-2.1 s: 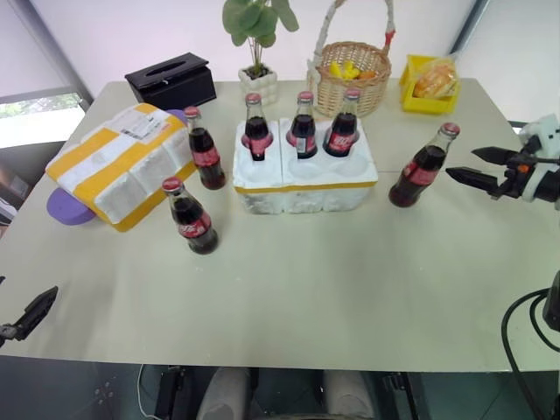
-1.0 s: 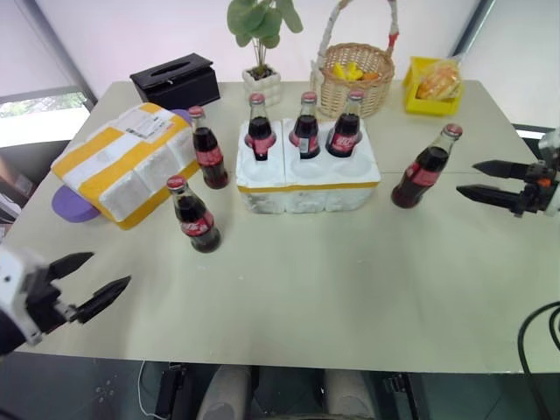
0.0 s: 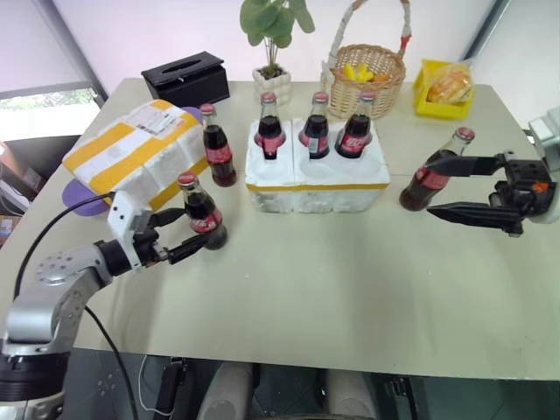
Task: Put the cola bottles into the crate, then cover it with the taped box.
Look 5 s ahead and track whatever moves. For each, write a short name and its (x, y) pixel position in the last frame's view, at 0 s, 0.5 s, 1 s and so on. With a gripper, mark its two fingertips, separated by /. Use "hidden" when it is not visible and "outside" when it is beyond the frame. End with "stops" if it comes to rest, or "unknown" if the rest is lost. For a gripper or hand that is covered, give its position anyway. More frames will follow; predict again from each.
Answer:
glass cola bottle: (203, 216) (203, 216) (203, 216) (210, 188) (227, 118) (262, 115) (270, 135) (266, 158) stops
left gripper: (188, 210)/(213, 234) (199, 203)/(223, 228) (205, 201)/(228, 223) (216, 178)/(235, 198) (239, 114)/(257, 136) (271, 112)/(286, 130) (278, 132)/(291, 152) (274, 145)/(290, 169) (231, 129)/(256, 160) (161, 149)/(197, 168) (173, 147)/(205, 161)
right gripper: (423, 166)/(426, 209) (420, 166)/(422, 208) (417, 167)/(417, 210) (411, 171)/(412, 214) (404, 177)/(404, 219) (399, 178)/(396, 220) (399, 184)/(395, 222) (402, 171)/(395, 212) (398, 165)/(393, 205) (394, 165)/(388, 204) (393, 166)/(387, 205)

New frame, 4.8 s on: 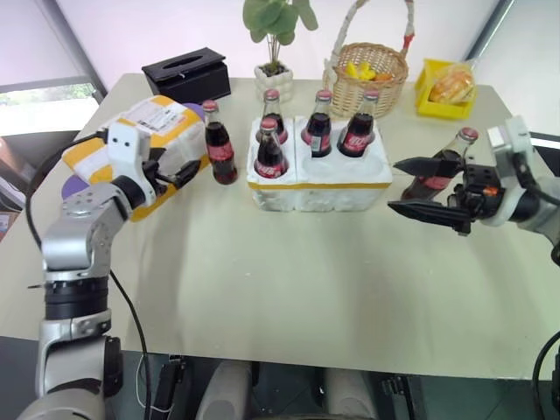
glass cola bottle: (217, 150) (217, 150) (217, 150) (217, 150) (217, 150) (211, 148) (220, 152) (290, 144) (331, 130) (330, 125) (325, 147)
left gripper: (166, 148)/(200, 161) (182, 145)/(213, 161) (195, 146)/(223, 164) (203, 144)/(230, 161) (211, 143)/(236, 157) (213, 145)/(231, 158) (226, 155)/(243, 177) (297, 150)/(312, 175) (333, 138)/(349, 154) (331, 132)/(346, 145) (328, 135)/(348, 149)
right gripper: (392, 165)/(387, 204) (396, 168)/(388, 206) (393, 169)/(385, 208) (393, 170)/(385, 210) (393, 171)/(386, 211) (393, 171)/(384, 210) (388, 172)/(380, 211) (386, 176)/(379, 214) (386, 180)/(378, 218) (396, 170)/(382, 207) (399, 166)/(382, 203)

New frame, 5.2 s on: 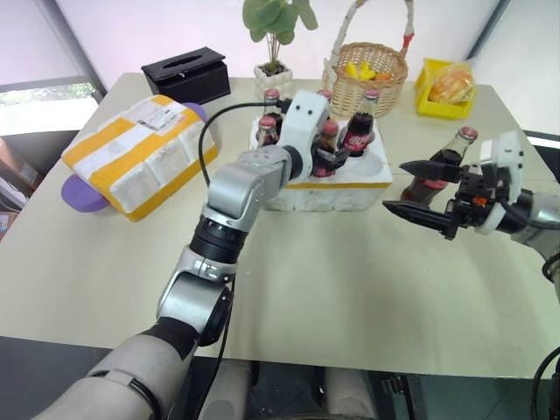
glass cola bottle: (324, 157) (324, 153) (322, 154) (321, 154) (320, 154) (317, 155) (317, 155) (311, 154) stops
glass cola bottle: (436, 173) (436, 173) (436, 173) (436, 173) (434, 173) (431, 172) (427, 172) (447, 81) (362, 120) (364, 131) (358, 144)
white foam box with yellow tape: (138, 157) (138, 157) (138, 157) (138, 157) (136, 157) (133, 158) (133, 158) (126, 161) stops
left gripper: (328, 136)/(349, 151) (314, 85)/(345, 104) (299, 22)/(340, 43) (224, 125)/(232, 163) (221, 160)/(226, 202) (223, 160)/(230, 203) (221, 164)/(231, 205) (215, 176)/(227, 215) (213, 170)/(228, 211) (213, 168)/(228, 208) (212, 165)/(228, 204)
right gripper: (399, 165)/(382, 202) (406, 163)/(389, 198) (416, 159)/(397, 193) (452, 168)/(432, 195) (451, 171)/(428, 190) (431, 165)/(408, 181) (421, 166)/(404, 178) (426, 82)/(410, 99) (352, 118)/(338, 142) (354, 128)/(340, 152) (347, 140)/(333, 166)

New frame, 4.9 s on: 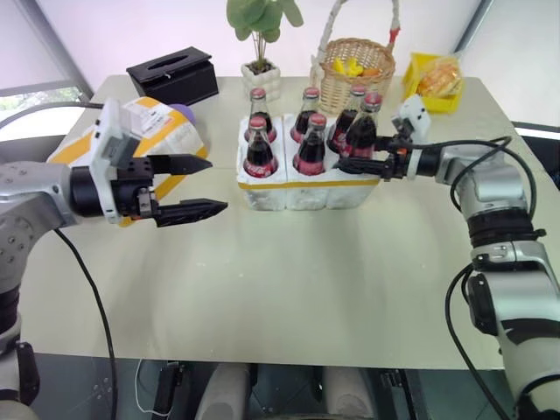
glass cola bottle: (311, 154) (311, 154) (311, 154) (318, 153) (318, 153) (318, 153) (318, 153) (323, 154) (321, 154) stops
glass cola bottle: (360, 142) (353, 154) (352, 155) (362, 156) (362, 156) (362, 156) (362, 156) (367, 157) (365, 156) stops
white foam box with yellow tape: (126, 161) (126, 161) (126, 161) (135, 157) (135, 157) (137, 155) (139, 145) (109, 121) (196, 79) (314, 67) (333, 108)
left gripper: (213, 165)/(228, 204) (209, 165)/(226, 204) (114, 176)/(150, 208) (17, 219)/(58, 240) (54, 189)/(77, 203) (78, 177)/(90, 196) (83, 173)/(90, 184) (39, 137)/(47, 150) (109, 78)/(114, 93) (210, 52)/(213, 67) (241, 85)/(242, 97)
right gripper: (347, 141)/(333, 166) (347, 138)/(333, 164) (418, 106)/(401, 144) (412, 130)/(408, 172) (404, 130)/(401, 173) (405, 127)/(400, 170) (403, 131)/(396, 172) (407, 132)/(400, 172) (424, 137)/(413, 174) (440, 145)/(426, 178) (439, 140)/(424, 171)

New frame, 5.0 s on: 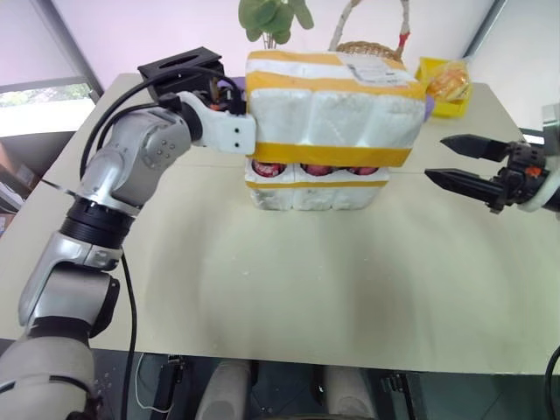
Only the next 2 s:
white foam box with yellow tape: (333, 108) (326, 121) (322, 121) (319, 122) (318, 123)
left gripper: (241, 85)/(242, 97) (235, 102)/(236, 116) (195, 111)/(210, 132) (154, 120)/(184, 148) (128, 144)/(155, 169)
right gripper: (439, 140)/(424, 171) (431, 142)/(417, 171) (432, 146)/(418, 175) (434, 150)/(419, 179) (439, 157)/(424, 185)

